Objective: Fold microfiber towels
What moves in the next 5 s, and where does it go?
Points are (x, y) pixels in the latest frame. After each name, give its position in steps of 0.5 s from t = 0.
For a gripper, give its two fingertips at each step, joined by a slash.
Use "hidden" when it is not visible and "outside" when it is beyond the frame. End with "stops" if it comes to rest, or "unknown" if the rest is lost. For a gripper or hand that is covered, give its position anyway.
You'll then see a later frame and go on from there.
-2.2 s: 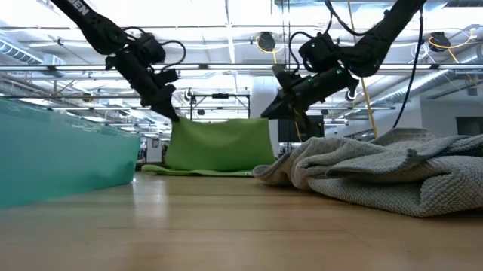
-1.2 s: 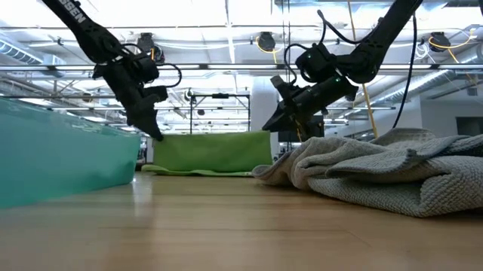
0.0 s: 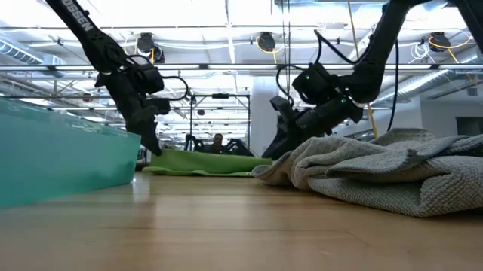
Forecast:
robot's left gripper: (160, 155)/(160, 155) (160, 159)/(161, 158) (158, 135)/(162, 130) (155, 164)/(156, 164) (150, 178)/(150, 178) (137, 158)/(137, 158) (139, 128)/(142, 125) (132, 108)/(135, 104) (155, 124)/(158, 120) (167, 153)/(164, 154) (167, 153)/(168, 151)
robot's right gripper: (263, 161)/(263, 161) (262, 158)/(266, 165) (270, 123)/(275, 134) (263, 152)/(264, 153) (259, 171)/(259, 171) (275, 131)/(275, 131) (298, 107)/(298, 107) (297, 87)/(297, 87) (301, 94)/(301, 94) (301, 99)/(301, 99) (301, 99)/(301, 99)

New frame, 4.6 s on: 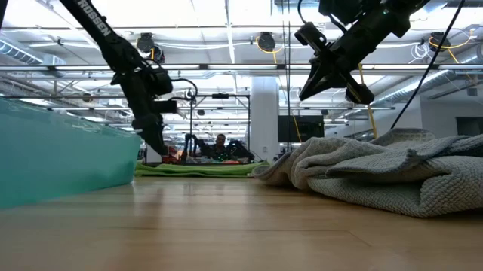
green microfiber towel: (201, 170) (201, 170) (201, 170) (200, 170) (196, 168) (190, 160) (191, 152) stops
robot's left gripper: (165, 153)/(163, 154) (169, 157)/(169, 155) (169, 167)/(167, 166) (165, 168)/(163, 168) (163, 161)/(163, 161) (175, 132)/(175, 132) (183, 116)/(183, 116) (187, 115)/(187, 115) (187, 111)/(187, 111) (164, 118)/(165, 116) (146, 145)/(151, 131)
robot's right gripper: (301, 99)/(301, 99) (301, 99)/(301, 99) (303, 95)/(303, 95) (303, 95)/(303, 95) (300, 95)/(300, 95) (242, 90)/(244, 97) (197, 97)/(199, 105) (190, 107)/(192, 113) (183, 113)/(185, 116) (188, 119)/(188, 119) (191, 119)/(191, 119)

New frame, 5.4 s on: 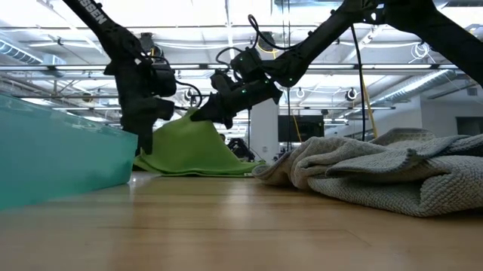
green microfiber towel: (190, 150) (191, 150) (197, 139) (209, 104) (222, 119) (234, 150) (240, 156) (239, 158) (235, 160) stops
robot's left gripper: (144, 162)/(149, 153) (141, 168)/(145, 161) (150, 148)/(150, 148) (176, 42)/(176, 42) (182, 89)/(182, 88) (210, 138)/(210, 138) (216, 153)/(216, 152) stops
robot's right gripper: (191, 119)/(191, 119) (191, 119)/(191, 120) (194, 113)/(194, 113) (208, 29)/(208, 29) (225, 75)/(225, 75) (257, 127)/(257, 127) (260, 132)/(265, 139) (262, 122)/(266, 128) (255, 133)/(261, 140) (245, 144)/(252, 153) (250, 148)/(256, 156)

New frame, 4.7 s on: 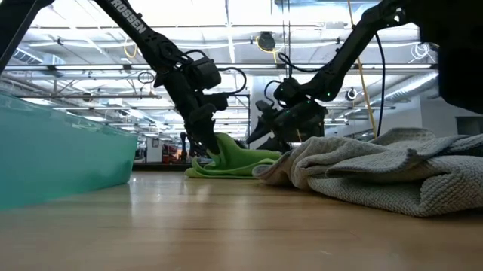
green microfiber towel: (235, 161) (235, 161) (233, 153) (228, 138) (219, 133) (213, 139) (207, 146) (202, 150) (197, 153) (193, 160) (193, 163)
robot's left gripper: (218, 154)/(218, 154) (218, 154)/(218, 154) (213, 153)/(213, 153) (208, 105)/(208, 104) (190, 39)/(189, 38) (186, 115)/(186, 115) (175, 148)/(175, 148) (173, 136)/(173, 136) (162, 139)/(162, 139) (156, 157)/(156, 157) (160, 158)/(159, 157)
robot's right gripper: (247, 145)/(253, 154) (247, 151)/(253, 161) (249, 144)/(250, 145) (244, 102)/(244, 102) (239, 46)/(239, 46) (231, 111)/(231, 111) (226, 124)/(226, 124) (224, 115)/(224, 115) (219, 127)/(219, 127) (216, 142)/(217, 143) (219, 147)/(220, 148)

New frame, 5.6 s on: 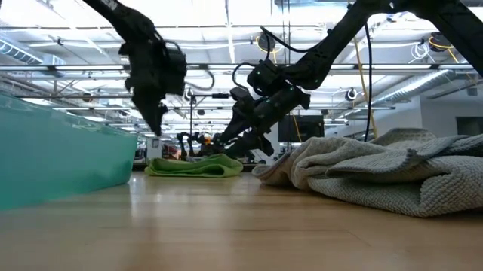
robot's left gripper: (158, 136)/(154, 131) (184, 128)/(185, 126) (175, 135)/(175, 135) (165, 142)/(171, 141) (160, 158)/(166, 156) (167, 149)/(177, 146) (168, 149)/(176, 145) (171, 157)/(179, 151) (180, 146)/(189, 139) (173, 166)/(178, 161) (168, 174)/(175, 169)
robot's right gripper: (220, 143)/(227, 153) (207, 159)/(212, 166) (212, 133)/(216, 141) (230, 129)/(238, 142) (237, 135)/(251, 149) (239, 152)/(254, 165) (233, 164)/(246, 174) (242, 172)/(247, 176) (245, 171)/(245, 171) (236, 164)/(236, 164) (235, 163)/(235, 163)

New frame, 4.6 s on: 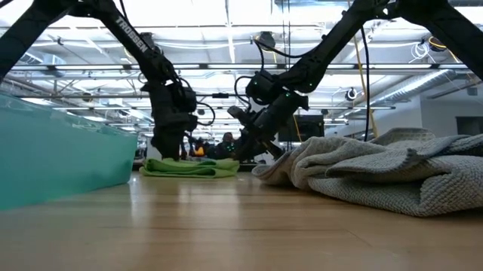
green microfiber towel: (189, 168) (189, 168) (191, 163) (192, 163) (192, 165) (192, 165) (191, 165) (190, 166) (177, 142) (128, 74) (79, 30)
robot's left gripper: (171, 165)/(176, 160) (168, 174)/(173, 171) (171, 160)/(171, 160) (160, 129)/(165, 122) (189, 145)/(188, 142) (195, 158)/(193, 159) (195, 168)/(189, 167) (175, 171)/(175, 170) (155, 127)/(155, 127) (117, 44)/(117, 44) outside
robot's right gripper: (236, 163)/(236, 163) (235, 163)/(235, 163) (235, 150)/(235, 150) (226, 144)/(226, 144) (225, 144)/(225, 144) (223, 143)/(223, 143) (224, 144)/(224, 144) (225, 146)/(225, 146) (216, 117)/(216, 117) (183, 34)/(183, 35) outside

